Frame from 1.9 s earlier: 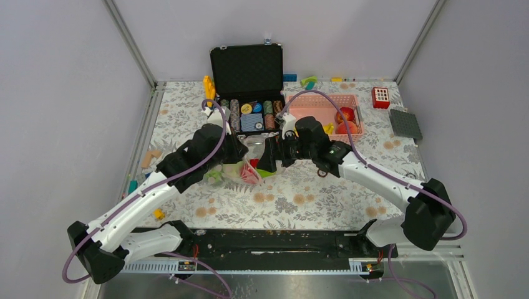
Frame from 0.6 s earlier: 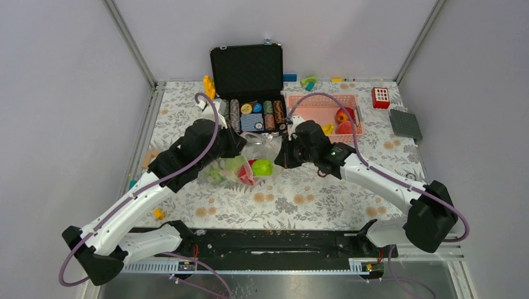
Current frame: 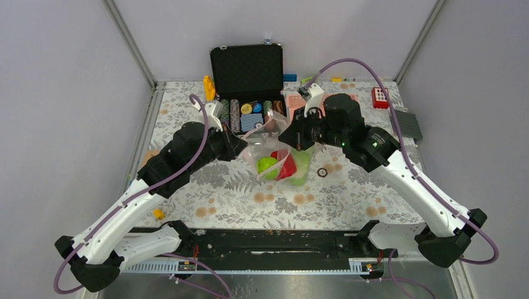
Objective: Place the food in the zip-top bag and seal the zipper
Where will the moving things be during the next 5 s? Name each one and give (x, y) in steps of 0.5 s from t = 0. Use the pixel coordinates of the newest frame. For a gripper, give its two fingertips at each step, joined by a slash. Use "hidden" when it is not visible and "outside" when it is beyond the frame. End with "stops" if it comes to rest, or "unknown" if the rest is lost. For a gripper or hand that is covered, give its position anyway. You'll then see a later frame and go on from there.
clear zip-top bag: (279, 152) (264, 150) (257, 150) (245, 146) (241, 146) (246, 147) (252, 148) (253, 149) (252, 154) (251, 159) (250, 163)
yellow banana bunch: hidden hidden (313, 130) (313, 130) (316, 126) (320, 120) (324, 113) (306, 123) (277, 131) (257, 137) (249, 147)
green apple: (268, 168) (257, 169) (254, 167) (244, 164) (241, 162) (245, 163) (249, 163) (254, 164) (256, 165) (257, 166) (260, 167)
red pepper: (283, 164) (261, 164) (257, 163) (241, 161) (234, 159) (241, 158) (248, 158) (252, 158) (256, 158) (256, 159) (252, 163)
green grape bunch: (299, 176) (280, 181) (276, 179) (256, 181) (244, 183) (243, 185) (243, 186) (242, 186) (240, 186) (238, 185) (234, 187)
robot's left gripper: (246, 142)/(246, 142) (240, 144)/(241, 144) (233, 143)/(234, 143) (227, 134)/(228, 134) (224, 132)/(224, 132) (233, 132)/(233, 132) (241, 132)/(241, 132) (246, 133)/(246, 133) stops
robot's right gripper: (279, 137)/(279, 137) (276, 146)/(287, 139) (309, 112)/(334, 112) (317, 120)/(337, 123) (318, 125)/(335, 129) (322, 127)/(327, 129) (339, 107)/(345, 110) (324, 98)/(332, 96) (285, 102)/(291, 98) (264, 109)/(271, 106) (263, 118)/(271, 116)

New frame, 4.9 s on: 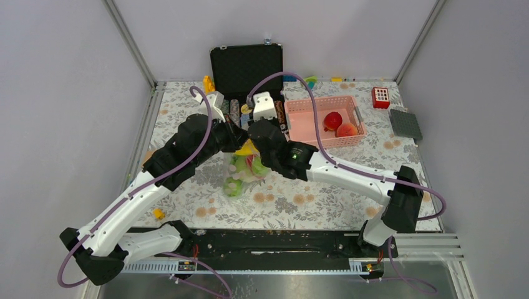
round red fruit: (332, 121) (332, 121) (332, 121) (332, 121) (332, 121) (330, 121) (330, 123) (328, 123) (304, 120) (265, 148) (258, 152)
red pepper: (252, 163) (250, 168) (249, 170) (248, 170) (247, 170) (247, 170) (248, 171) (248, 171) (248, 172) stops
green grape bunch: (234, 187) (231, 187) (229, 187) (228, 186) (227, 186) (227, 186) (227, 186) (226, 186) (226, 186) stops
robot's left gripper: (250, 133)/(250, 133) (250, 134)/(250, 134) (245, 134)/(246, 134) (241, 132)/(242, 132) (238, 133)/(239, 133) (238, 133)/(238, 133) (238, 135)/(238, 134) (239, 135)/(239, 135) (240, 136)/(241, 136) (241, 137)/(242, 137) (245, 140)/(245, 140)
robot's right gripper: (263, 118)/(270, 116) (259, 121)/(277, 119) (279, 110)/(307, 107) (319, 111)/(343, 115) (322, 114)/(343, 120) (321, 116)/(341, 121) (321, 119)/(339, 124) (324, 120)/(341, 125) (291, 120)/(306, 117) (258, 158)/(267, 144) (246, 157)/(260, 146)

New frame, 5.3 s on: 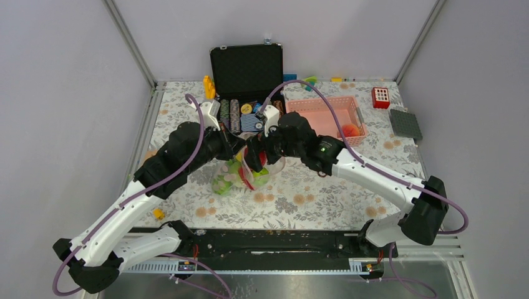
clear zip-top bag: (246, 164) (245, 161) (242, 157) (241, 157) (240, 158) (240, 158) (240, 158) (237, 160) (232, 162) (220, 171) (218, 185)
yellow banana bunch: (246, 156) (242, 151) (236, 147) (235, 148) (235, 149) (235, 149) (235, 149) (233, 149) (233, 149) (211, 159) (206, 174)
round red fruit: (255, 157) (250, 151) (245, 149) (244, 150) (243, 151) (244, 151) (244, 152) (242, 153) (240, 158) (239, 152) (237, 156)
orange peach: (350, 131) (350, 131) hidden hidden (350, 131) (346, 131) (344, 128) (290, 145) (255, 164) (243, 164) (239, 172)
green apple: (260, 175) (257, 173) (252, 170) (250, 171) (249, 172) (249, 172) (249, 172) (248, 174) (244, 177) hidden hidden
red pepper: (246, 177) (243, 174) (238, 171) (237, 171) (236, 172) (236, 172) (236, 173) (234, 173) hidden (223, 171) (227, 187)
green grape bunch: (222, 185) (223, 185) (219, 181) (216, 180) (213, 179) (213, 179) (213, 179) (213, 179) (211, 178) (207, 195) (206, 219)
robot's left gripper: (245, 141)/(246, 141) (236, 133)/(237, 133) (228, 132)/(228, 131) (228, 133)/(228, 133) (229, 133)/(230, 133) (230, 134)/(230, 134) (230, 135)/(230, 135) (228, 136)/(229, 136) (226, 143)/(226, 143) (232, 152)/(233, 152) (227, 154)/(227, 154)
robot's right gripper: (243, 162)/(259, 148) (247, 155)/(265, 139) (306, 109)/(330, 109) (332, 116)/(354, 119) (337, 124)/(358, 126) (339, 128)/(356, 129) (337, 123)/(354, 126) (284, 128)/(297, 125) (248, 169)/(253, 158) (235, 156)/(249, 148) (224, 163)/(238, 153)

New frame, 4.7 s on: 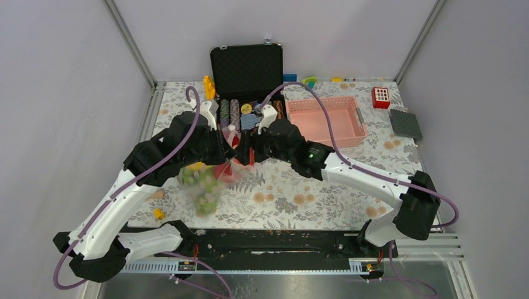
clear zip-top bag: (214, 175) (220, 190) (227, 189) (235, 174) (240, 173) (241, 173) (257, 158) (260, 155) (264, 153) (268, 152) (272, 152)
yellow banana bunch: (200, 164) (209, 180) (218, 178) (228, 164) (231, 164) (232, 164) hidden (262, 135) (260, 137) (254, 141) (256, 146)
round red fruit: (239, 149) (235, 160) (237, 160) (243, 152) (247, 154) (248, 153) (250, 139) (255, 139) (254, 158) (258, 166) (265, 168)
orange peach: (241, 160) (238, 178) (240, 180) (247, 170) (250, 174) (250, 173) (251, 170) (261, 159) (269, 162) (279, 160) (286, 159)
green apple: hidden (250, 182) (252, 178) (258, 169) (260, 170) (260, 169) (266, 158) (272, 148) (272, 147) (269, 145) (273, 146)
red pepper: (223, 171) (229, 194) (235, 197) (243, 184) (244, 187) (245, 186) (271, 172) (277, 169) (277, 173) hidden hidden
green grape bunch: (206, 203) (206, 227) (211, 225) (220, 205) (218, 206) (219, 205) (266, 190) (269, 187) (271, 187) (273, 180) (277, 179)
robot's left gripper: (235, 153)/(236, 153) (224, 154)/(224, 154) (227, 152)/(227, 152) (230, 149)/(231, 149) (232, 149)/(233, 149) (234, 148)/(235, 148) (244, 148)/(244, 148) (237, 146)/(237, 146) (250, 146)/(250, 146) (263, 150)/(266, 150) (244, 151)/(261, 163)
robot's right gripper: (232, 153)/(248, 146) (224, 172)/(236, 160) (231, 188)/(242, 170) (240, 169)/(255, 149) (259, 161)/(276, 150) (269, 160)/(269, 160) (255, 142)/(255, 142) (275, 135)/(275, 135) (273, 135)/(273, 135) (270, 126)/(270, 126) (276, 127)/(276, 127)

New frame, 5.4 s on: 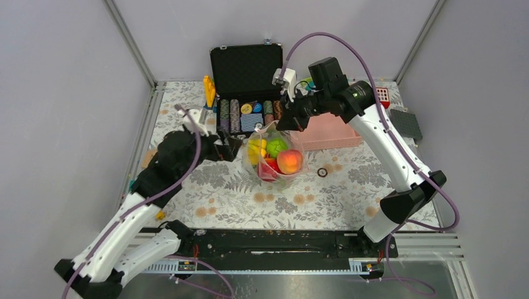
clear zip-top bag: (274, 154) (275, 155) (275, 161) (275, 162) (272, 163) (268, 168) (268, 170) stops
yellow banana bunch: (256, 151) (258, 151) (257, 162) (253, 170) (252, 169) (245, 175) (245, 179) stops
round red fruit: (269, 169) (268, 168) (274, 175) (277, 175) (278, 174) (273, 179) (272, 183) stops
green apple: (277, 148) (276, 149) (276, 153) (274, 154) (272, 155) (265, 159) (265, 162) (265, 167) stops
green grape bunch: (279, 180) (279, 181) hidden hidden hidden (260, 187) (259, 191) (258, 192) (258, 192) (259, 193) (264, 196)
robot's left gripper: (220, 137)/(243, 141) (241, 134)/(258, 149) (253, 134)/(264, 153) (260, 138)/(264, 151) (262, 146)/(262, 146) (255, 151)/(255, 151) (254, 155)/(255, 155) stops
robot's right gripper: (277, 128)/(277, 128) (276, 131)/(276, 131) (276, 136)/(276, 136) (273, 135)/(273, 135) (273, 134)/(273, 134) (275, 137)/(277, 131) (283, 148)/(287, 122) (257, 156)/(258, 131) (253, 161)/(254, 142) (251, 156)/(251, 145) (251, 153)/(251, 151)

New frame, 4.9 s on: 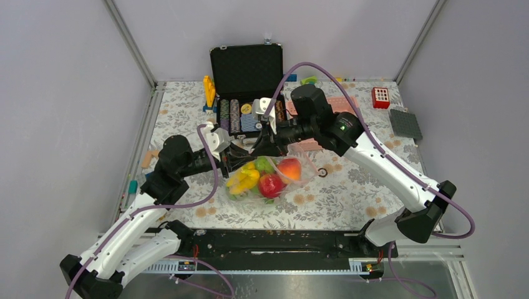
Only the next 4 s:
clear zip-top bag: (268, 173) (265, 176) (262, 178) (259, 176) (258, 172) (256, 171) stops
yellow banana bunch: (244, 179) (241, 185) (240, 186) (239, 180) (239, 176) (237, 174) stops
round red fruit: (270, 185) (269, 185) (268, 185) (266, 180) (265, 174) (262, 173) (259, 172) stops
orange peach: (288, 169) (284, 166) (283, 166) (283, 167) (283, 161) (281, 162) (278, 162) stops
green apple: (264, 166) (260, 167) (258, 167) (259, 163) (257, 159) (256, 159) stops
robot's left gripper: (257, 155)/(257, 155) (251, 157)/(252, 158) (248, 158)/(248, 158) (243, 151)/(243, 152) (238, 149)/(238, 149) (233, 146)/(233, 146) (229, 144)/(229, 144) stops
robot's right gripper: (251, 153)/(251, 151) (252, 154)/(252, 152) (256, 155)/(256, 153) (267, 151)/(267, 149) (275, 147)/(275, 145) (280, 149)/(280, 147) (284, 150)/(285, 148) (289, 149)/(289, 148) (292, 149)/(293, 147)

